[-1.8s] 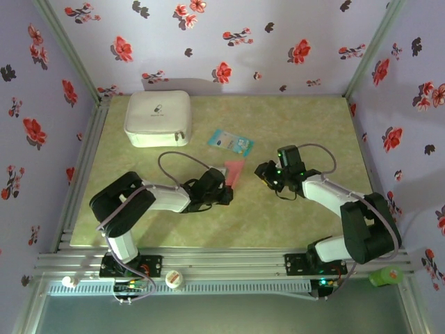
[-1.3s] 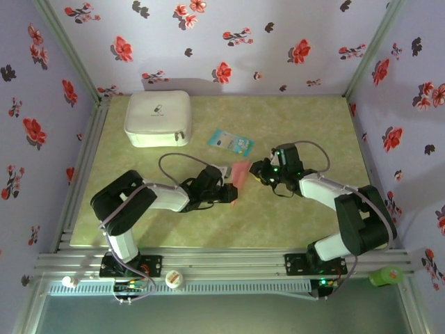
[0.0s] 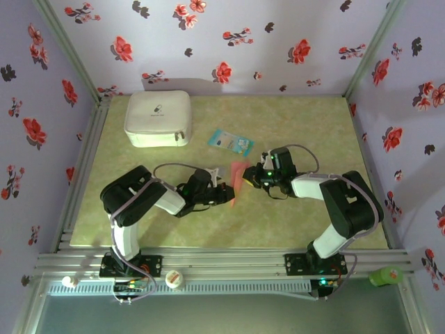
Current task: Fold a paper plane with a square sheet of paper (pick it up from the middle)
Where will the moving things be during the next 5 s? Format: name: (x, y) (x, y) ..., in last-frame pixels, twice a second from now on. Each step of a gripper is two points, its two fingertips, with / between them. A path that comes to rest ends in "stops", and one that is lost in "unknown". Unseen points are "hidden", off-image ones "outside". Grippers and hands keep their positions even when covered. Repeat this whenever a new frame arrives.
robot's left gripper: (237, 193)/(237, 193) (236, 191)/(236, 191) (235, 192)/(235, 192) (234, 192)/(234, 192) (234, 192)/(234, 192) (234, 192)/(234, 192) (233, 191)/(233, 191) (233, 192)/(234, 190) (231, 195)/(234, 194) (231, 197)/(232, 196) (229, 200)/(231, 199)

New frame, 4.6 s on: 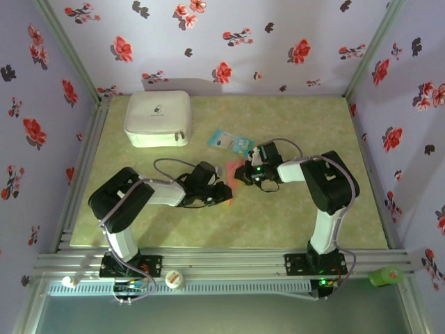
pink folded paper: (234, 177) (234, 178) (233, 178) (233, 179) (232, 179) (233, 179) (233, 179) (232, 181) (231, 184) stops
robot's left gripper: (230, 197)/(233, 196) (229, 200)/(230, 199) (229, 202)/(230, 201) (230, 204)/(232, 203) (229, 206)/(232, 205) (230, 193)/(232, 193) (239, 193)/(239, 193) (236, 198)/(236, 198) (236, 205)/(236, 205) stops

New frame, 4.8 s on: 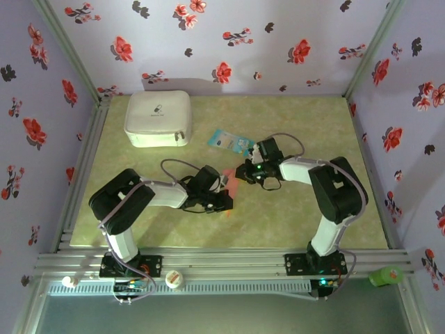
robot's left gripper: (233, 208)/(234, 208) (233, 207)/(234, 207) (233, 208)/(233, 208) (231, 212)/(231, 212) (229, 218)/(229, 218) (224, 206)/(224, 206) (231, 200)/(231, 200) (229, 201)/(229, 201) stops
robot's right gripper: (235, 177)/(237, 178) (230, 190)/(230, 190) (231, 193)/(231, 193) (231, 193)/(232, 193) (231, 193)/(231, 193) (231, 193)/(231, 193) (231, 192)/(231, 192) (234, 188)/(234, 188) (232, 184)/(232, 184) (237, 183)/(237, 183) (243, 175)/(243, 175)

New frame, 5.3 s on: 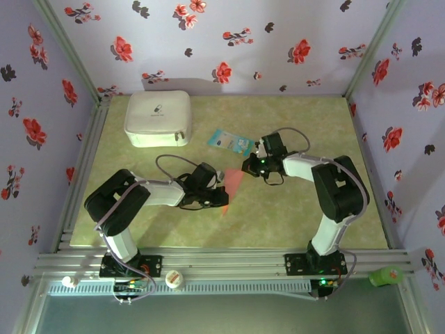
robot's left gripper: (228, 202)/(228, 202) (228, 202)/(229, 202) (228, 202)/(229, 202) (229, 202)/(229, 202) (229, 202)/(229, 202) (229, 202)/(229, 202) (233, 197)/(234, 196) (235, 200)/(236, 200) (227, 213)/(228, 213) (226, 205)/(226, 205) (233, 194)/(233, 194)
robot's right gripper: (242, 170)/(242, 170) (237, 176)/(237, 176) (245, 167)/(245, 167) (243, 160)/(243, 160) (232, 176)/(232, 176) (233, 181)/(233, 181) stops

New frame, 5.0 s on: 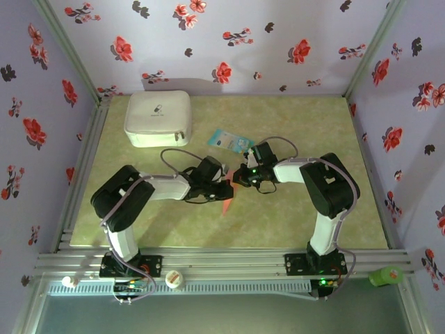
robot's left gripper: (233, 195)/(233, 195) (232, 197)/(232, 197) (232, 197)/(232, 197) (233, 197)/(233, 197) (236, 195)/(237, 195) (227, 181)/(231, 180) (223, 189)/(227, 188) (226, 190)/(229, 189) (228, 193)/(232, 192) (231, 193)/(235, 192) (232, 194)/(235, 193)
robot's right gripper: (234, 181)/(234, 181) (235, 180)/(235, 180) (234, 182)/(234, 182) (246, 168)/(246, 168) (254, 174)/(255, 175) (251, 177)/(253, 179) (247, 178)/(250, 180) (246, 176)/(248, 178) (245, 177)/(248, 179) (246, 180)/(249, 182) (247, 182)/(249, 184)

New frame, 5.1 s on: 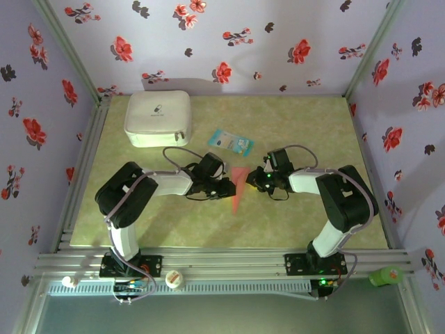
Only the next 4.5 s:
pink folded paper: (238, 184) (236, 183) (232, 179) stops
robot's left gripper: (232, 194)/(236, 193) (236, 191)/(237, 191) (230, 187)/(230, 187) (228, 189)/(228, 189) (226, 189)/(230, 188) (224, 185)/(231, 184) (223, 185)/(232, 185) (221, 191)/(230, 190) stops
robot's right gripper: (246, 182)/(249, 184) (246, 181)/(249, 184) (240, 173)/(247, 179) (234, 180)/(239, 183) (237, 182)/(239, 183) stops

